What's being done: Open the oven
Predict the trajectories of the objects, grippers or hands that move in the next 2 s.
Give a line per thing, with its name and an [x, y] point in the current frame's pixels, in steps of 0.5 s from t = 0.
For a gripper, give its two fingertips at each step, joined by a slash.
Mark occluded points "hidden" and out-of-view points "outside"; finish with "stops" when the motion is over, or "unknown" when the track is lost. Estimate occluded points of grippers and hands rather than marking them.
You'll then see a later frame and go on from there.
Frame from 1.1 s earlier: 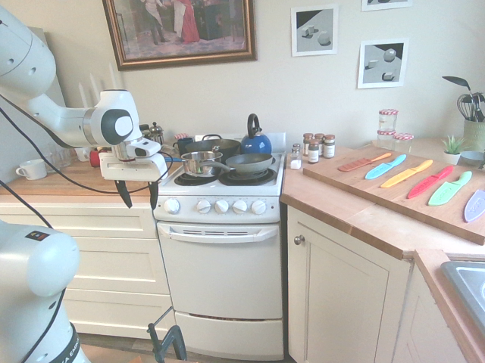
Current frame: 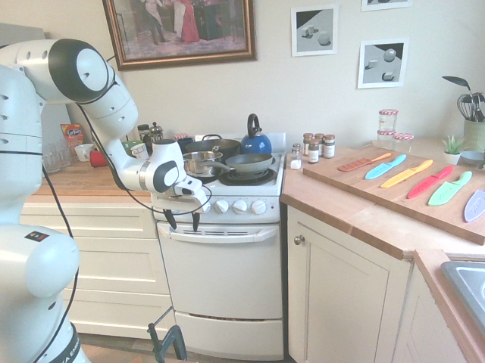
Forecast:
white oven door: [222, 269] [222, 269] [222, 269] [219, 275] [216, 281]
robot gripper: [174, 228]/[196, 231] [180, 233]/[202, 234] [191, 235]/[213, 236] [194, 256]/[219, 256] [198, 275]/[223, 276]

